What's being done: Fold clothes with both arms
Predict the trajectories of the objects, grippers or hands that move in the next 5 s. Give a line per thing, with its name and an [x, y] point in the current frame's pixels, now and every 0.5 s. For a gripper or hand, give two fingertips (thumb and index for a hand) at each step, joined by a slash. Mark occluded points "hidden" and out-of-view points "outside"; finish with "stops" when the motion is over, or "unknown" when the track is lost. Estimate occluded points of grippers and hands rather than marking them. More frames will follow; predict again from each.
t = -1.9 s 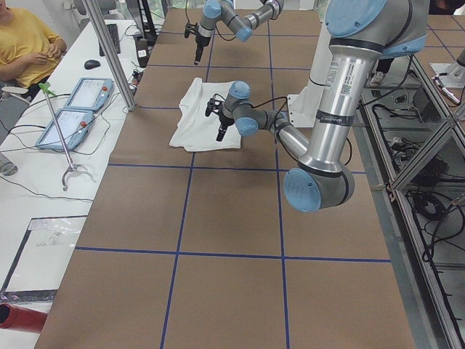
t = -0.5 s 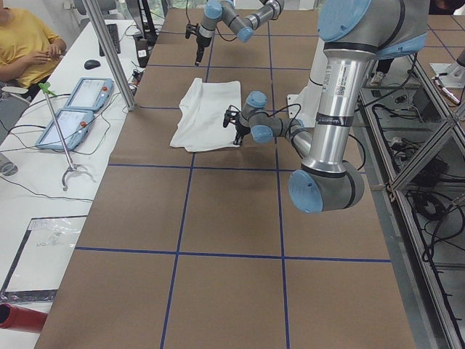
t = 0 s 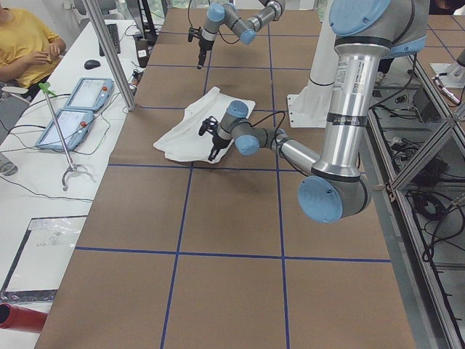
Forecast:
white cloth: [203, 129] [190, 135] [184, 137] [183, 138] [182, 139] [182, 139] [182, 139] [182, 139] [182, 139] [187, 135] [197, 126]
hand on the left: [45, 52]/[51, 58] [45, 54]/[52, 59] [45, 54]/[52, 59] [45, 54]/[52, 59] [45, 54]/[52, 59] [44, 53]/[49, 57] [35, 49]/[41, 51] [27, 44]/[34, 45] [30, 44]/[36, 48] [30, 44]/[36, 48] [28, 43]/[34, 44]
robot's left gripper: [212, 159]/[212, 159] [155, 162]/[155, 161] [137, 153]/[139, 150] [141, 155]/[151, 144] [144, 155]/[154, 143] stops
robot's right gripper: [199, 69]/[200, 59] [201, 73]/[202, 63] [205, 80]/[207, 72] [204, 99]/[209, 92] [199, 110]/[202, 105] [199, 113]/[202, 108] [201, 114]/[203, 110] [201, 114]/[203, 111] [202, 114]/[203, 111] [202, 113]/[203, 112] [207, 108]/[207, 107]

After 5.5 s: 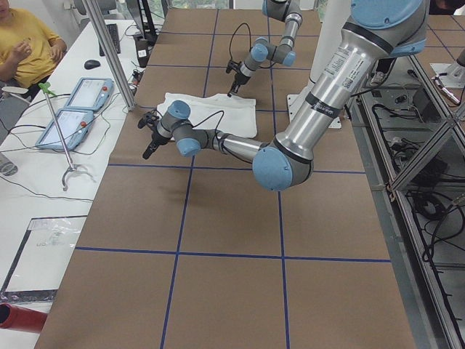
hand on the left: [25, 41]/[31, 39] [23, 42]/[23, 37] [22, 42]/[17, 35] outside outside outside [12, 17]/[16, 20] outside outside outside [45, 50]/[52, 55]
hand on the right: [52, 49]/[52, 58] [52, 49]/[51, 58] [51, 49]/[49, 58] [51, 49]/[48, 58] [50, 49]/[46, 57] [49, 49]/[44, 57] [48, 49]/[42, 57] [48, 49]/[43, 57] [49, 49]/[43, 57] [48, 47]/[43, 55] [48, 45]/[43, 52]
robot's left gripper: [145, 158]/[155, 146] [147, 158]/[157, 146] [148, 158]/[158, 146] [148, 159]/[158, 147] [148, 159]/[159, 147] [148, 159]/[159, 147] [149, 159]/[159, 147] [149, 159]/[159, 147] [149, 158]/[159, 146] [160, 149]/[169, 136] [200, 141]/[206, 126]
robot's right gripper: [229, 96]/[229, 96] [233, 95]/[233, 91] [225, 97]/[227, 87] [226, 107]/[228, 94] [234, 108]/[233, 94] [238, 108]/[237, 94] [239, 106]/[237, 92] [242, 98]/[240, 84] [245, 87]/[241, 74] [240, 83]/[237, 71] [239, 82]/[238, 75]

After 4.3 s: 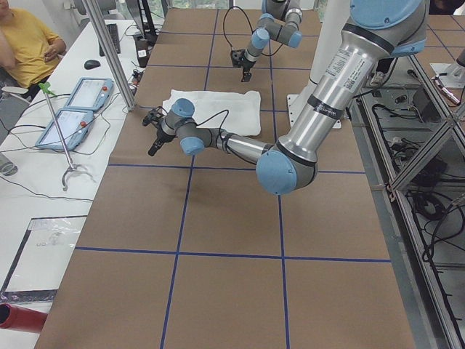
robot's left gripper: [151, 155]/[161, 142] [178, 144]/[186, 130] [221, 141]/[225, 126] [243, 142]/[245, 127] [251, 138]/[252, 124] [253, 135]/[254, 126] [255, 135]/[256, 129] [255, 130]/[255, 129] stops
robot's right gripper: [242, 82]/[239, 69] [239, 83]/[237, 74] [239, 82]/[241, 76] [241, 83]/[243, 78] [241, 83]/[243, 78] [241, 83]/[243, 78] [242, 84]/[244, 78] [245, 87]/[248, 83] [248, 94]/[256, 90] [250, 101]/[258, 96] [249, 103]/[257, 99]

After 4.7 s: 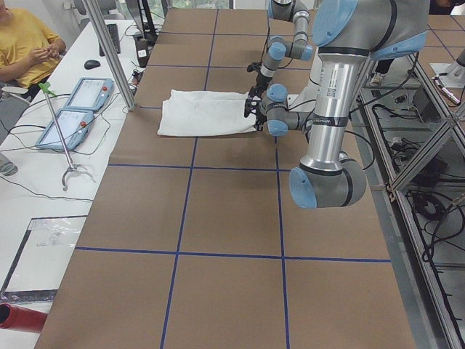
white cloth: [210, 113] [210, 113] [210, 113] [213, 112] [225, 111] [237, 109] [234, 111] [228, 114] [226, 115] stops
robot's left gripper: [255, 127]/[255, 126] [255, 127]/[255, 126] [255, 126]/[255, 126] [256, 122]/[256, 122] [265, 106]/[265, 105] [276, 92]/[276, 91] [248, 97]/[248, 97] [218, 112]/[219, 112] [207, 124]/[207, 122] [193, 129]/[200, 117] [191, 131]/[199, 119]
robot's right gripper: [250, 102]/[258, 98] [249, 103]/[256, 100] [250, 103]/[252, 102] [248, 102]/[249, 101] [257, 82]/[258, 82] [264, 72]/[265, 71] [243, 78]/[243, 77] [224, 89]/[225, 88] [218, 95]/[220, 94] [217, 99]/[223, 92] [213, 106]/[220, 97]

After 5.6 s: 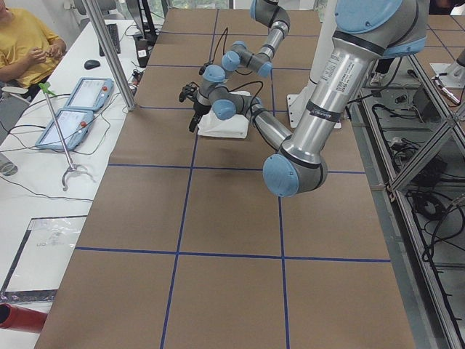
robot's right gripper: [203, 101]/[210, 94] [206, 103]/[212, 97] [209, 101]/[211, 99] [205, 94]/[205, 94] [201, 94]/[203, 91] [200, 96]/[207, 87] [213, 99]/[220, 89] [219, 103]/[224, 94] [214, 106]/[219, 97] [194, 108]/[200, 99] [191, 106]/[197, 96]

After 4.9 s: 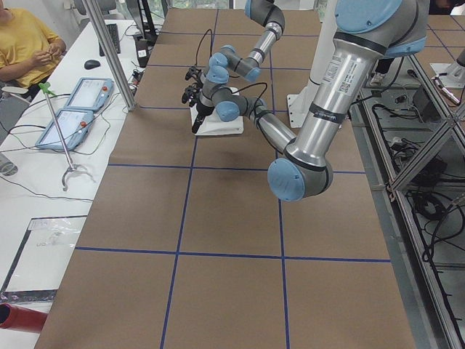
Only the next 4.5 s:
hand on the left: [44, 52]/[52, 57] [44, 50]/[52, 55] [44, 49]/[52, 54] [44, 49]/[53, 54] [44, 50]/[52, 54] [43, 52]/[50, 57] [41, 59]/[48, 65] [41, 64]/[48, 70] [45, 65]/[51, 70] [48, 66]/[54, 70]
hand on the right: [50, 46]/[47, 52] [51, 46]/[48, 52] [51, 45]/[48, 52] [51, 45]/[48, 52] [51, 45]/[48, 52] [51, 46]/[49, 53] [52, 48]/[51, 57] [54, 50]/[54, 59] [58, 50]/[56, 59] [61, 51]/[59, 58]
robot's left gripper: [194, 132]/[201, 120] [207, 136]/[215, 122] [204, 163]/[218, 150] [206, 215]/[219, 196] [217, 237]/[225, 213] [225, 241]/[232, 216] [225, 237]/[233, 212] stops
robot's right gripper: [191, 106]/[197, 97] [196, 88]/[201, 78] [208, 46]/[208, 36] [224, 22]/[222, 13] [237, 12]/[238, 5] [239, 3]/outside stops

